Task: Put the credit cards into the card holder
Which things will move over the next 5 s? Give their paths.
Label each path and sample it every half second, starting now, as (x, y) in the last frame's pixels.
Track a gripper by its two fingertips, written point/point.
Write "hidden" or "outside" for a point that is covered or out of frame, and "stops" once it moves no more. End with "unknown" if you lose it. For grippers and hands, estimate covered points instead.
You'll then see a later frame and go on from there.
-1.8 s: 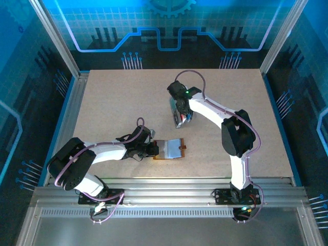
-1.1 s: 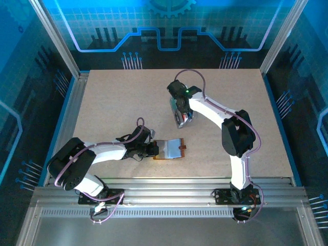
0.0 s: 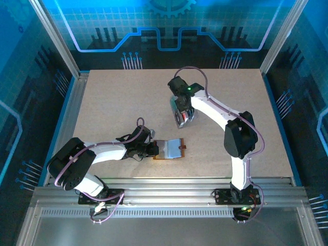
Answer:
blue credit card: (188, 110) (188, 111) (178, 137) (172, 145) (169, 149) (168, 150) (168, 151) (170, 147) (173, 146) (171, 145) (169, 146)
robot's right gripper: (189, 105)/(189, 105) (187, 104)/(187, 104) (178, 130)/(178, 130) (171, 142)/(171, 142) (170, 144)/(170, 144) (167, 146)/(171, 146) (168, 147)/(168, 147) (170, 145)/(171, 145) (173, 144)/(173, 144) (171, 143)/(171, 143) (170, 145)/(170, 145)

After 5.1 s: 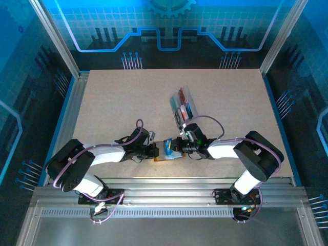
blue credit card: (169, 147) (167, 148) (165, 149) (164, 150) (164, 152) (164, 153) stops
robot's right gripper: (170, 146)/(170, 146) (171, 147)/(171, 147) (168, 148)/(168, 148) (166, 148)/(166, 148) (165, 151)/(169, 151) (167, 152)/(168, 152) (166, 152)/(166, 152) (165, 152)/(165, 152) (162, 153)/(163, 153) (158, 154)/(167, 152) (166, 152)/(173, 150)

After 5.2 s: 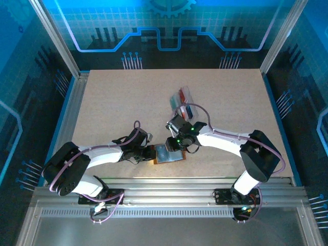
robot's right gripper: (169, 147)/(174, 145) (173, 148)/(179, 145) (173, 148)/(175, 147) (172, 147)/(172, 146) (158, 152)/(165, 149) (167, 146)/(172, 145) (172, 148)/(179, 146) (169, 147)/(176, 144) (168, 148)/(169, 148) (156, 151)/(161, 149) (157, 158)/(165, 156)

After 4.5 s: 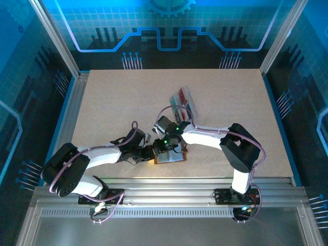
robot's left gripper: (154, 157)/(154, 157) (154, 157)/(155, 157) (149, 155)/(151, 154) (149, 151)/(150, 151) (153, 145)/(154, 145) (163, 150)/(164, 150) (162, 153)/(163, 153) (161, 155)/(162, 155) stops
robot's right gripper: (156, 151)/(161, 149) (157, 158)/(165, 156) (155, 158)/(163, 156) (154, 153)/(159, 152) (158, 145)/(164, 143) (186, 117)/(199, 116) (188, 110)/(201, 106) (190, 111)/(201, 107) (193, 108)/(200, 105) (195, 107)/(197, 106) (193, 106)/(193, 106)

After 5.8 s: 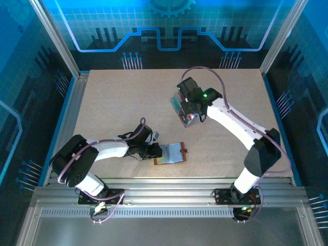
blue credit card: (188, 111) (178, 135) (174, 146) (170, 146) (169, 146) (169, 146) (169, 146) (170, 146) (170, 146) (169, 146) (168, 149)
robot's right gripper: (192, 105)/(192, 105) (181, 135)/(181, 135) (175, 147)/(176, 146) (172, 146)/(172, 146) (172, 147)/(172, 147) (172, 145)/(172, 145) (171, 146)/(171, 146) (173, 146)/(173, 146) (173, 146)/(173, 146) (172, 146)/(172, 146) (170, 149)/(170, 149)

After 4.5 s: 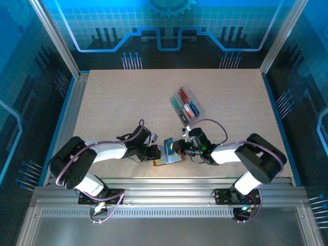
blue credit card: (169, 146) (168, 149) (169, 152) (167, 153) (164, 153) (162, 154) stops
robot's left gripper: (159, 158)/(160, 158) (159, 158)/(160, 158) (159, 158)/(160, 158) (159, 158)/(160, 158) (159, 158)/(160, 158) (156, 152)/(157, 151) (153, 158)/(154, 157) stops
robot's right gripper: (172, 146)/(172, 146) (170, 149)/(170, 149) (172, 152)/(172, 152) (171, 153)/(171, 153) (166, 154)/(166, 154) (164, 153)/(167, 154) (164, 153)/(169, 154) (164, 155)/(165, 155) (160, 155)/(164, 155) (167, 153)/(175, 151) (169, 147)/(175, 145)

